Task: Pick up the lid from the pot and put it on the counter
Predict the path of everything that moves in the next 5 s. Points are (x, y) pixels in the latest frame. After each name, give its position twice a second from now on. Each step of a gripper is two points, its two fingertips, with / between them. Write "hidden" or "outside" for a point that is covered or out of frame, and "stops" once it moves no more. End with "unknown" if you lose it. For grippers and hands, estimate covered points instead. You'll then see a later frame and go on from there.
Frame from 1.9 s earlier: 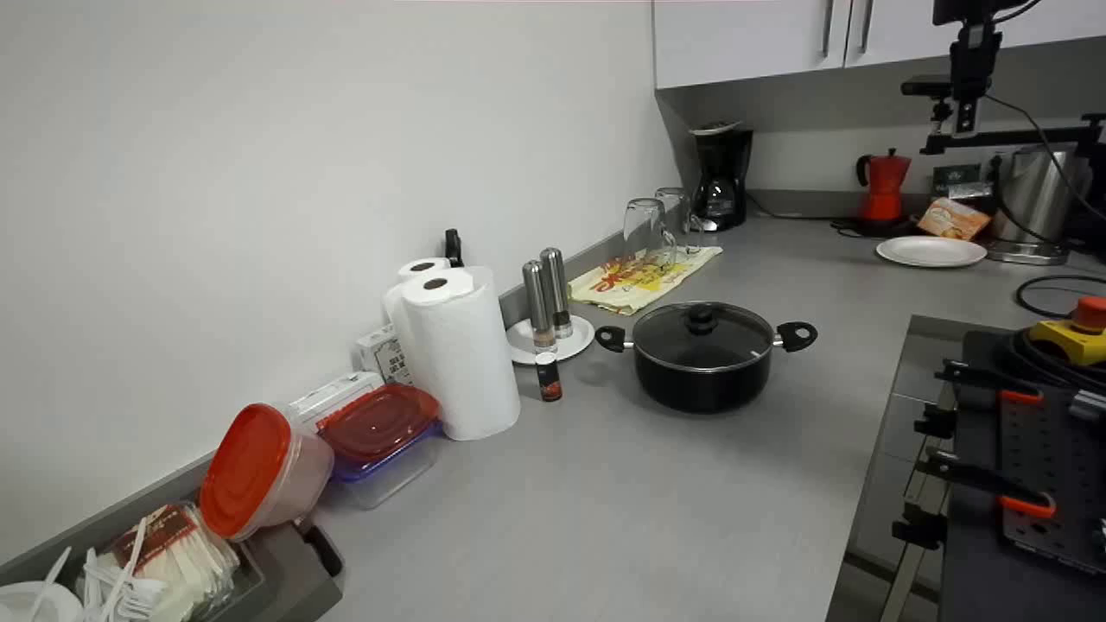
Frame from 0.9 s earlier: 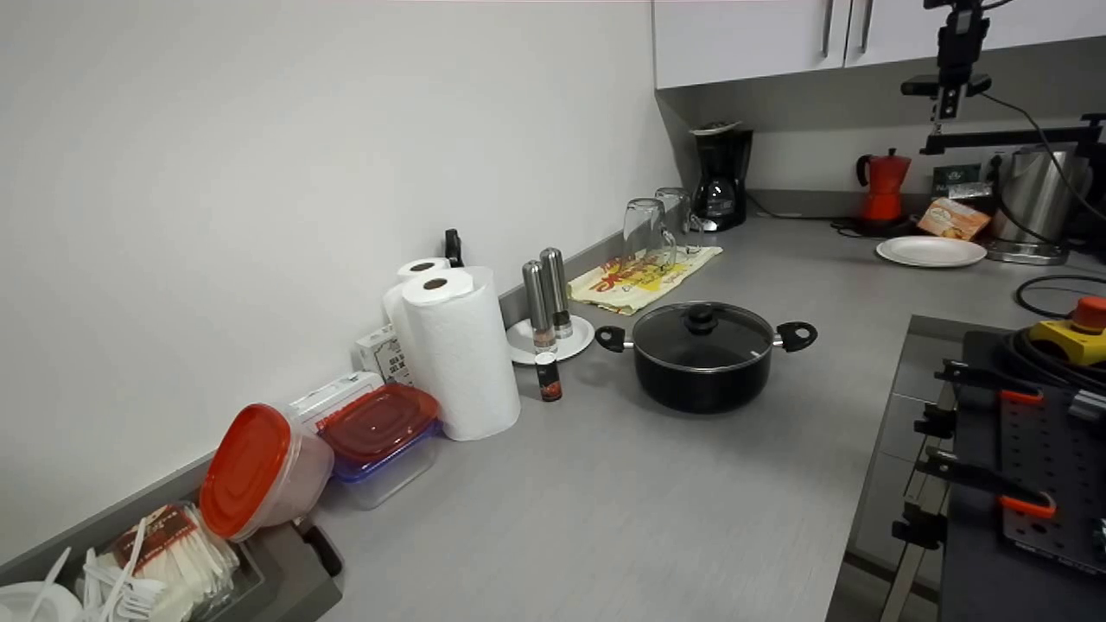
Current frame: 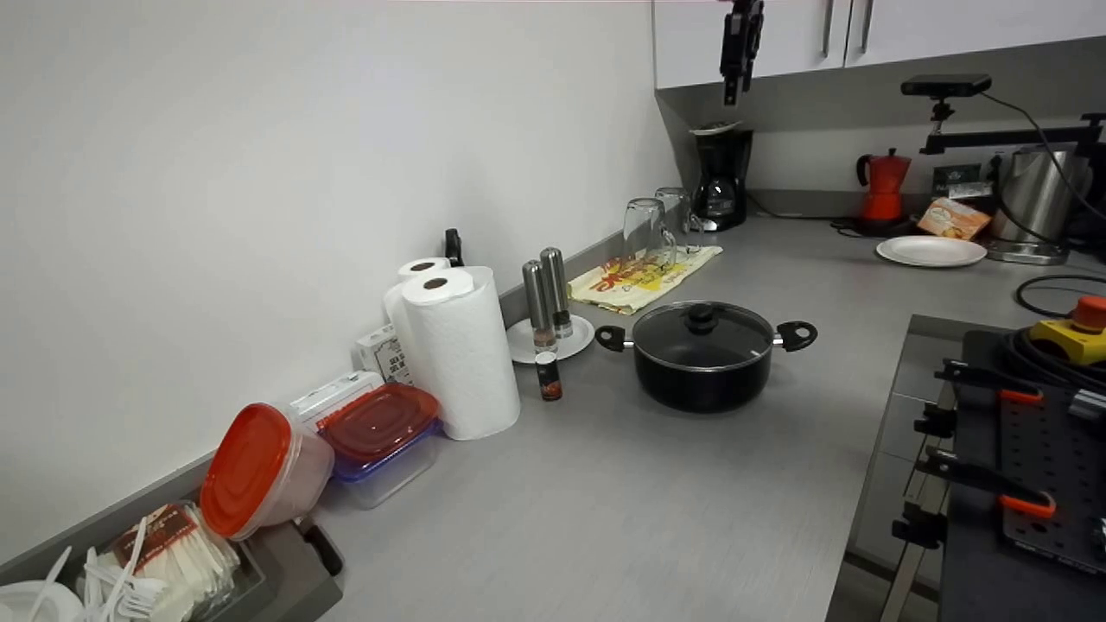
gripper: (741, 91)/(730, 109) (743, 193)/(732, 211) (723, 233)/(711, 250) (704, 265)/(690, 283) (722, 291)/(709, 309) (710, 289)/(696, 308) (716, 292)/(702, 314) (721, 294)/(703, 315) (718, 297)/(700, 318) stops

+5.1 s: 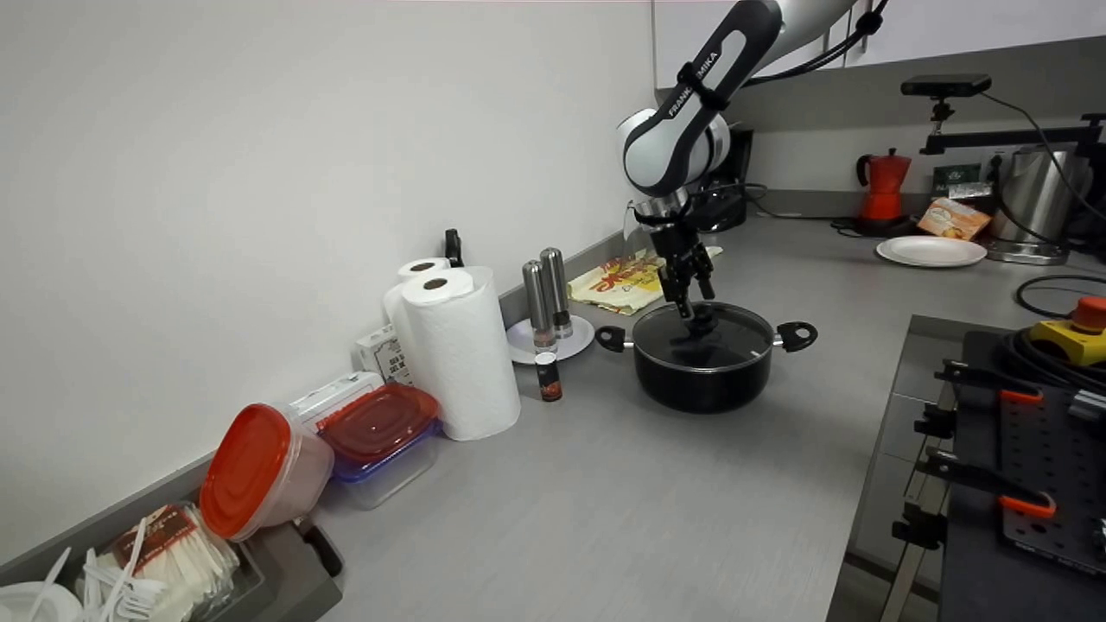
glass lid with black knob: (702, 335) (700, 335) (699, 335) (682, 325) (632, 296) (583, 266) (557, 280) (567, 357) (577, 434) (575, 452) (588, 483)
gripper: (711, 299)/(692, 320) (710, 313)/(696, 330) (707, 314)/(697, 325) (700, 296)/(690, 307) (669, 220)/(660, 232) (603, 194)/(598, 210) (547, 248)/(545, 269) (582, 359)/(583, 381) (576, 399)/(576, 423) (571, 415)/(568, 438) (588, 448)/(584, 472)

